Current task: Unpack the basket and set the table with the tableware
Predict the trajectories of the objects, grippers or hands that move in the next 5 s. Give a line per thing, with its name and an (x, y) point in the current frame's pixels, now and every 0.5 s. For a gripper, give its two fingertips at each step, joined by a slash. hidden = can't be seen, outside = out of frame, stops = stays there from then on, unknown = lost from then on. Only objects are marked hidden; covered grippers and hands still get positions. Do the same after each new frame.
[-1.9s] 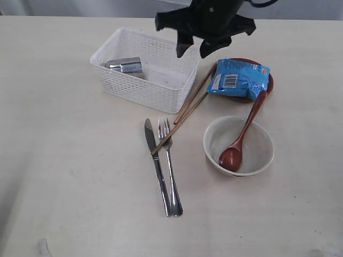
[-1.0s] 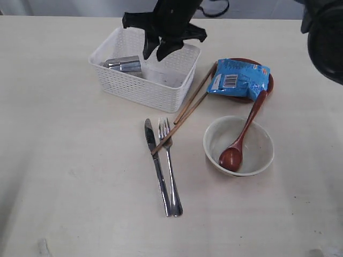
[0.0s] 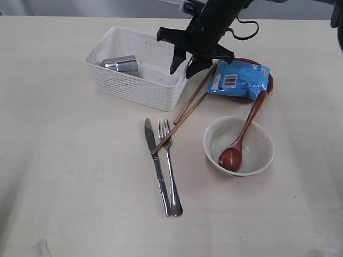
white plastic basket: (139, 68) (118, 66) (114, 66) (114, 66) (114, 66) (114, 66) (114, 66) (110, 66) stops
steel cup: (121, 68) (100, 64) (98, 65) (99, 64) (99, 64) (99, 64) (99, 64) (93, 63) stops
wooden chopstick: (180, 124) (180, 124) (180, 124) (180, 124) (180, 124) (180, 124) (182, 118) (178, 119) (174, 101) (174, 114) (221, 147)
wooden chopstick: (196, 93) (196, 93) (196, 93) (196, 93) (196, 93) (196, 93) (196, 95) (194, 99) (194, 100) hidden (194, 100)
steel fork: (170, 167) (170, 167) (170, 167) (170, 167) (170, 167) (170, 167) (170, 167) (165, 150) stops
blue snack packet: (240, 79) (240, 79) (240, 79) (240, 79) (240, 79) (240, 79) (240, 79) (247, 80) (251, 74) (251, 78) (251, 80)
robot's right gripper: (169, 71)/(185, 76) (142, 57)/(159, 62) (188, 74)/(207, 77) (167, 114)/(183, 105) (185, 129)/(175, 108) (186, 125)/(177, 110) (187, 121)/(182, 114) (182, 119)/(180, 117) (177, 102)/(175, 100) (146, 113)/(144, 110) (221, 135)/(217, 133)

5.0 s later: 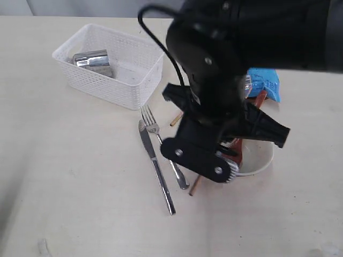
wooden chopstick: (221, 147) (235, 147) (231, 151) (228, 149) (225, 147) stops
robot's left gripper: outside outside outside outside outside outside outside outside outside (25, 36)/(25, 36) (157, 121)/(157, 121)
robot's right gripper: (221, 135)/(217, 133) (240, 144)/(237, 143) (235, 149)/(232, 147) (238, 151)/(216, 134) (248, 132)/(244, 101) (300, 18)/(300, 18) outside outside outside outside outside

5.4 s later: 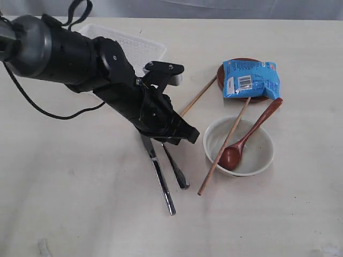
wooden chopstick: (194, 100) (194, 100) (194, 100) (194, 100) (194, 100) (198, 102) (194, 88) (190, 76) (192, 83) (201, 114) (209, 140)
steel table knife: (156, 166) (150, 168) (143, 169) stops
steel fork: (165, 147) (158, 150) (151, 152) stops
blue snack packet: (251, 80) (251, 80) (251, 80) (251, 80) (251, 80) (263, 86) stops
brown wooden plate: (247, 80) (247, 80) (247, 80) (247, 80) (247, 80) (258, 86) stops
robot's left gripper: (182, 142)/(182, 142) (173, 168)/(173, 168) (166, 183)/(166, 183) (196, 90)/(207, 98) (191, 107)/(201, 115) (195, 111)/(196, 113) (199, 91)/(201, 92) (184, 71)/(185, 72) (193, 91)/(194, 92) (208, 134)/(210, 135) (208, 148)/(210, 148)

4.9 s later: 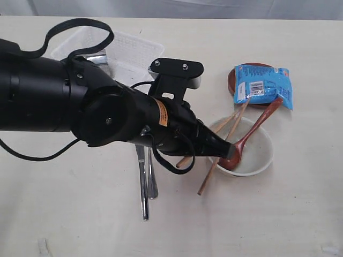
white plastic basket: (109, 66) (109, 66) (109, 66) (109, 66) (109, 66) (109, 66) (107, 67) (103, 68) stops
steel cup: (91, 63) (91, 63) (91, 63) (91, 63) (91, 63) (91, 63) (88, 64) (82, 67) (80, 68) (81, 67) (82, 65)
wooden chopstick: (208, 138) (212, 145) (219, 146) stops
robot's left gripper: (205, 144)/(207, 145) (206, 158)/(208, 159) (211, 164)/(213, 165) (209, 153)/(226, 161) (79, 28)/(111, 40) (96, 40)/(122, 49) (95, 50)/(119, 60) (104, 53)/(106, 54) (106, 59)/(106, 59) (91, 43)/(109, 55) (96, 49)/(112, 66)

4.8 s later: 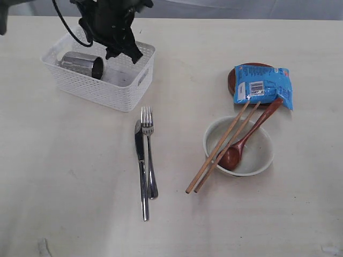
steel cup: (82, 65) (82, 65) (80, 65) (98, 49) (195, 46) (197, 62) (198, 75) stops
robot's left gripper: (97, 39)/(114, 56) (93, 46)/(105, 59) (96, 50)/(99, 53) (100, 24)/(100, 25) (188, 25)/(189, 25) (198, 49)/(199, 49) (184, 52)/(203, 63) outside/(177, 2) outside outside outside
robot's right gripper: outside outside outside outside outside outside outside outside (263, 71)/(263, 71) outside outside

